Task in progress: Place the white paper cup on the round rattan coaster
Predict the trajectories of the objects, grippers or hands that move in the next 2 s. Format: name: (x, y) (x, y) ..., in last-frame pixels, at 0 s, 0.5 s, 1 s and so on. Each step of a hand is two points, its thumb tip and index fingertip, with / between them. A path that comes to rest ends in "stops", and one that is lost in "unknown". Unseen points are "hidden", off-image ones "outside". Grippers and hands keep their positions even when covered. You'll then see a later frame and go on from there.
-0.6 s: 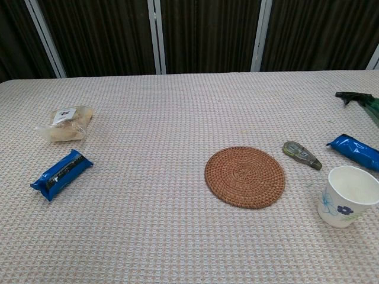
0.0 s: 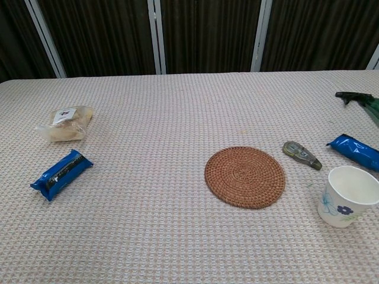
white floral paper cup: (348, 196) (348, 196) (347, 200) (321, 167) (264, 149)
five-fingered robot hand: outside (378, 192)/(320, 138) (366, 203)/(325, 163) (334, 170)/(301, 135) (274, 151)/(247, 119)

